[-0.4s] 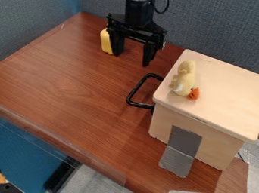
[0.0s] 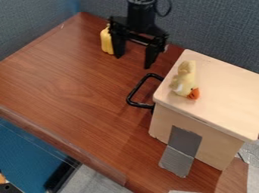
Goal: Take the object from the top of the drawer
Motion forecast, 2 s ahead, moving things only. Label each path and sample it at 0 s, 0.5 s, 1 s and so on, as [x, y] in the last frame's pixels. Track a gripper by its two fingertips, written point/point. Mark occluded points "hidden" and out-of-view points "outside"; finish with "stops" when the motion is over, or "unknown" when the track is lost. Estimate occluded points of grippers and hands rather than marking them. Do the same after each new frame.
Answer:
yellow plush duck: [185, 81] [186, 81] [187, 85] [173, 89] [149, 93]
black robot gripper: [118, 58]/[146, 68] [153, 51]/[185, 66] [175, 68]/[205, 86] [168, 78]/[190, 90] [144, 82]/[153, 85]

